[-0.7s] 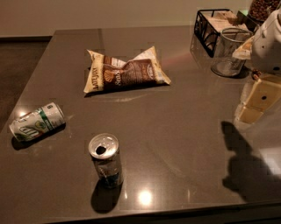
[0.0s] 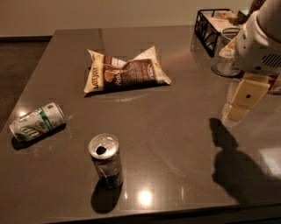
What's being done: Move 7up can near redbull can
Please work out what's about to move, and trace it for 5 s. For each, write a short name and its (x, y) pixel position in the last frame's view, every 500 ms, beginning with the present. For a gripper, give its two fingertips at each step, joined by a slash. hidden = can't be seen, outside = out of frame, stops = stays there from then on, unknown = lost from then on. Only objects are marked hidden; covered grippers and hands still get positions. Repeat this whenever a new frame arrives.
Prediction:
white and green 7up can: (38, 122) (38, 122) (38, 122) (38, 122) (38, 122) (38, 122) (38, 122) (38, 123) (37, 124) (42, 121) (60, 120)
robot gripper: (228, 124)/(221, 55) (196, 119)/(188, 56) (163, 115)/(158, 59) (135, 114)/(132, 61) (105, 116)/(105, 67) (81, 124)/(80, 76) (63, 132)/(63, 85) (53, 136)/(51, 96) (50, 132)/(46, 111) (55, 126)/(52, 109) (73, 125)/(69, 108)

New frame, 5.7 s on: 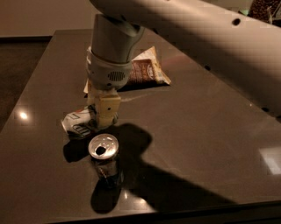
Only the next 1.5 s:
white and green 7up can: (90, 122) (102, 126) (111, 133) (109, 133)
robot gripper: (103, 127)/(97, 109) (117, 133)/(109, 115) (126, 141)/(117, 121) (123, 140)/(114, 119)

